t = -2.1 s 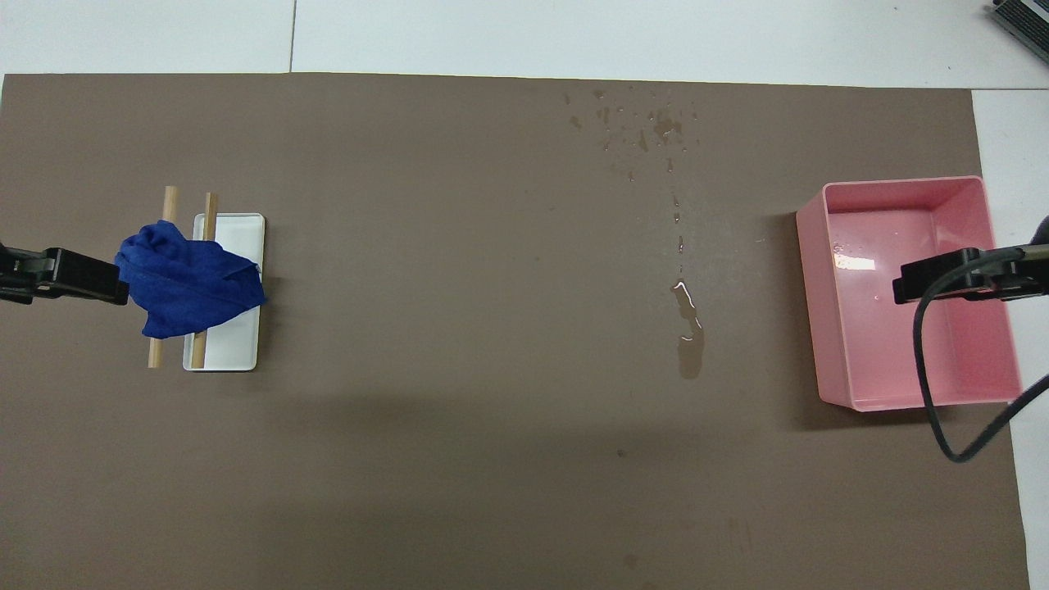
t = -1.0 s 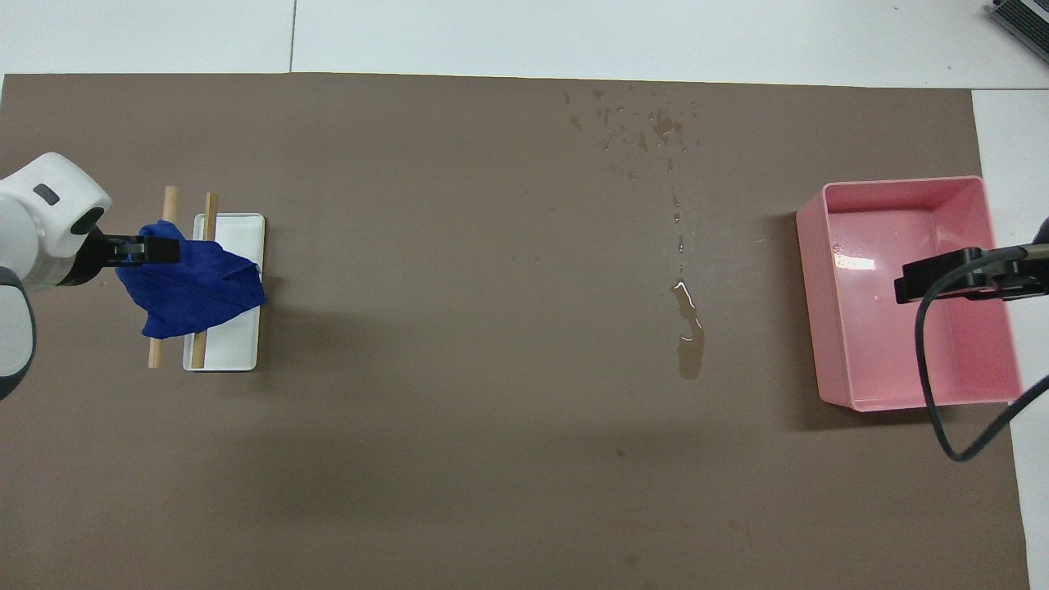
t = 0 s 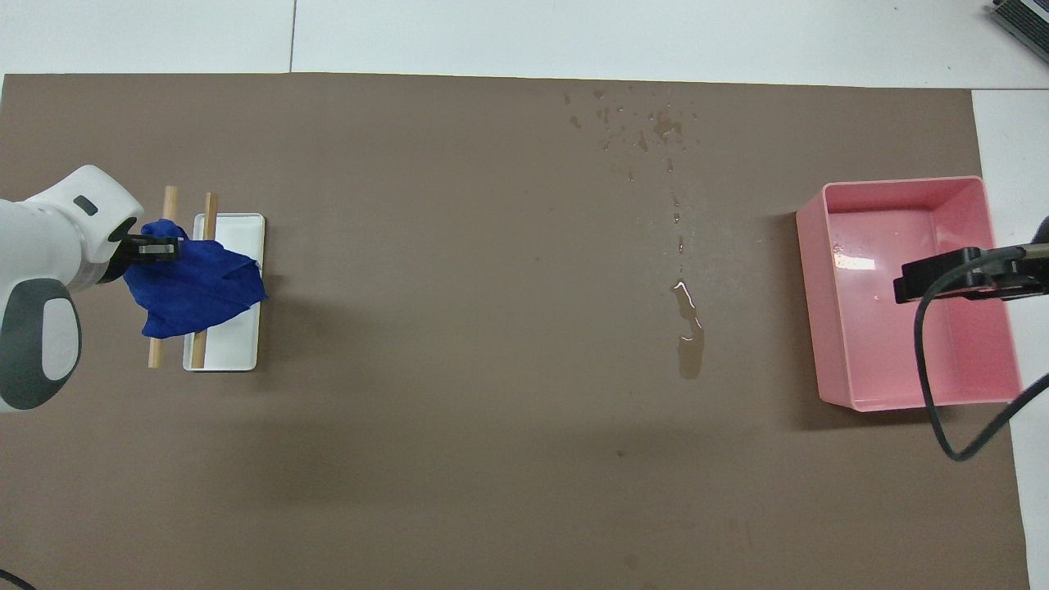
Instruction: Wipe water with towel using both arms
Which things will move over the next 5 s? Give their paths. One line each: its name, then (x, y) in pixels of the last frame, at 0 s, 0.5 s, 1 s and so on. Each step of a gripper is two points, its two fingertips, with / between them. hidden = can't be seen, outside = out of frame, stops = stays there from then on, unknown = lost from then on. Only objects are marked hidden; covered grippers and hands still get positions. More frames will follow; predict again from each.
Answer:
blue towel: (192, 280) (189, 279) (190, 276) (211, 257) (281, 239) (389, 268) (490, 297) (543, 295) (560, 301) (560, 306) (557, 314)
robot's left gripper: (173, 246)/(131, 247) (148, 239)/(140, 239) (144, 239)/(139, 239) (170, 223)/(168, 227) (186, 185)/(186, 191) (327, 215)/(327, 221) (450, 259)/(450, 265) (518, 261)/(518, 267) (549, 271)/(549, 278) (552, 272)/(553, 278) (517, 232)/(518, 294)
robot's right gripper: (1002, 289)/(902, 291) (1000, 289)/(901, 291) (1000, 289)/(901, 291) (973, 297)/(878, 291) (902, 309)/(821, 277) (708, 312)/(666, 242) (602, 305)/(594, 217) (558, 317)/(554, 232) (552, 311)/(546, 250) (547, 286)/(545, 275) (547, 299)/(544, 289)

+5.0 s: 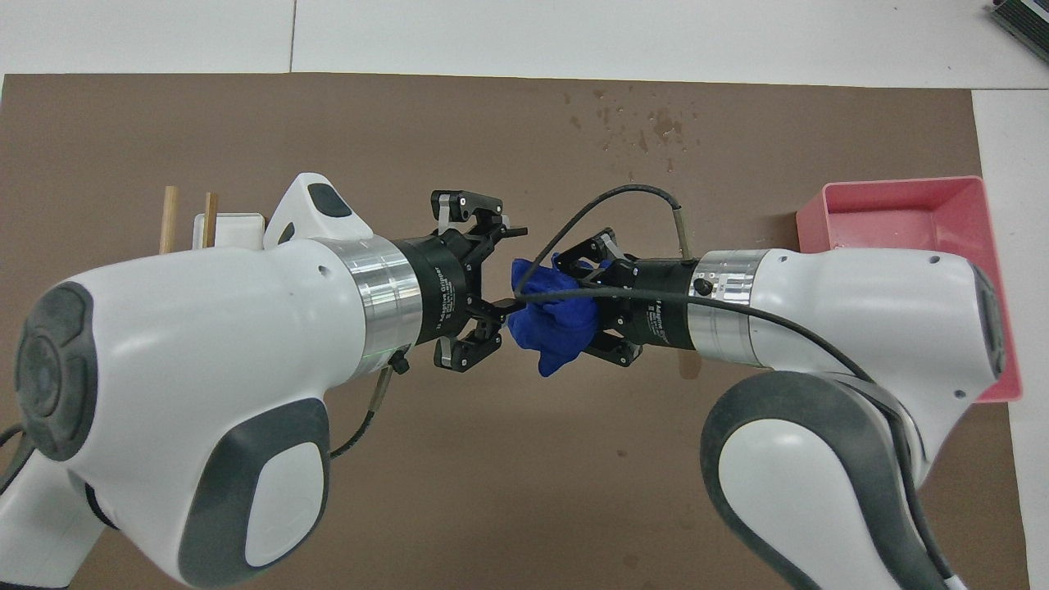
blue towel: (557, 315) (646, 355) (689, 372) (693, 381) (694, 356) (694, 333) (695, 319) (695, 298) (698, 284) (698, 278) (698, 298)
robot's left gripper: (513, 229)/(513, 294) (380, 197)/(341, 270) (252, 253)/(169, 268) (156, 279)/(64, 272) (164, 284)/(74, 276) (132, 282)/(40, 278) stops
robot's right gripper: (548, 301)/(544, 292) (632, 347)/(624, 343) (689, 384)/(680, 385) (691, 387)/(684, 389) (694, 354)/(687, 356) (676, 317)/(676, 317) (677, 285)/(677, 285) (689, 261)/(689, 261) (693, 246)/(693, 246) (686, 240)/(686, 240) (693, 281)/(693, 281)

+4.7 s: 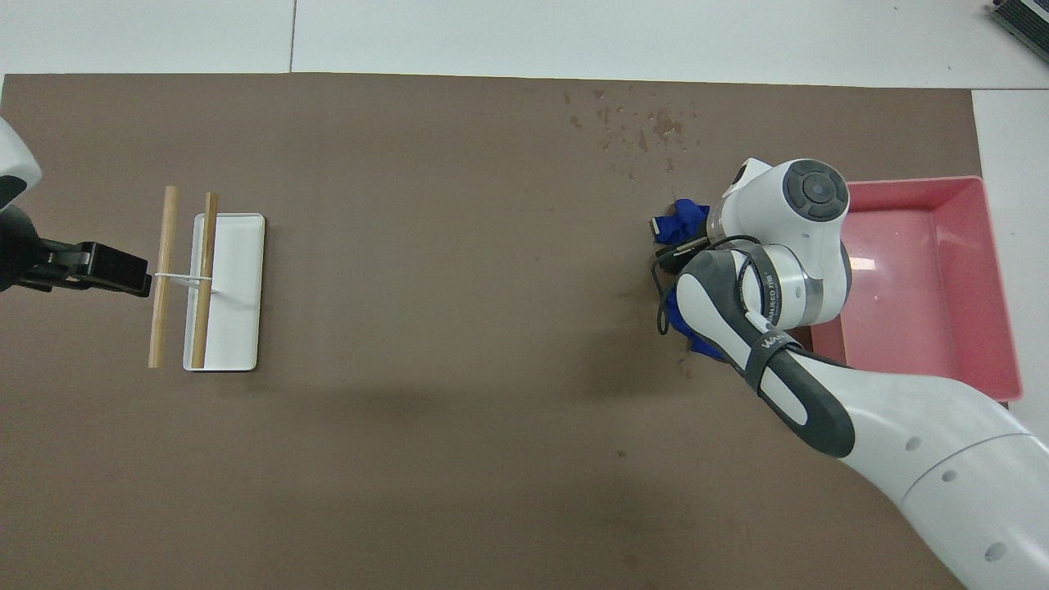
blue towel: (698, 279) (698, 316) (725, 329) (802, 320) (916, 288) (931, 279) (884, 292) (864, 298) stops
robot's right gripper: (688, 254)/(688, 254) (691, 308)/(691, 308) (702, 322)/(702, 322) (788, 325)/(788, 325) (940, 295)/(940, 295) (931, 266)/(917, 273) (986, 240)/(924, 272) outside/(973, 278) (999, 288)/(906, 301) (889, 280)/(807, 298) (886, 278)/(801, 300)

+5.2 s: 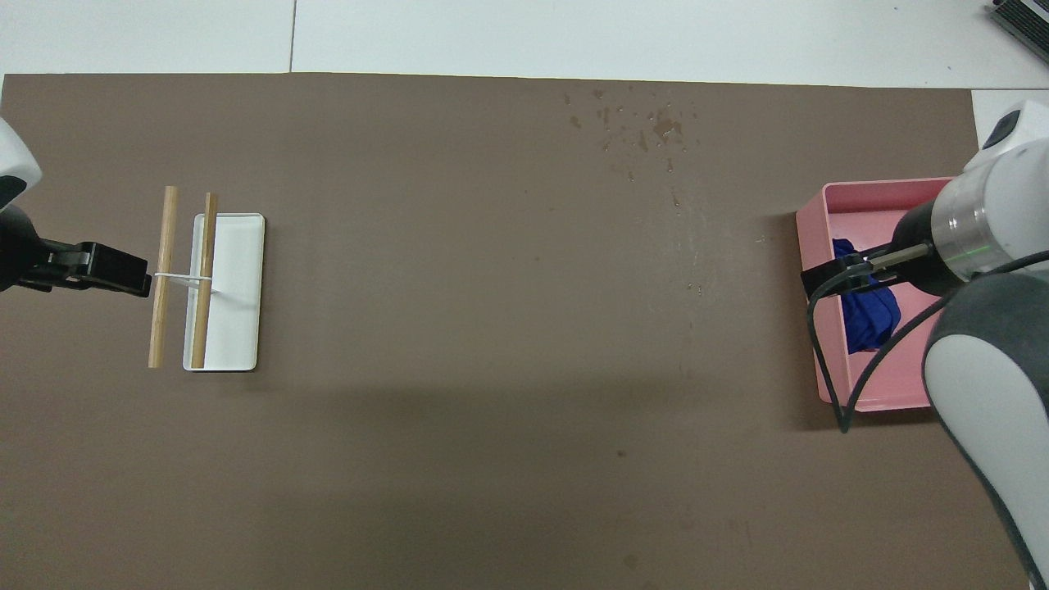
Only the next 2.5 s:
robot's right gripper: (895, 270)/(812, 289) (893, 271)/(810, 285) (893, 274)/(809, 282) (893, 274)/(809, 282) (895, 273)/(810, 280) (937, 270)/(851, 271)

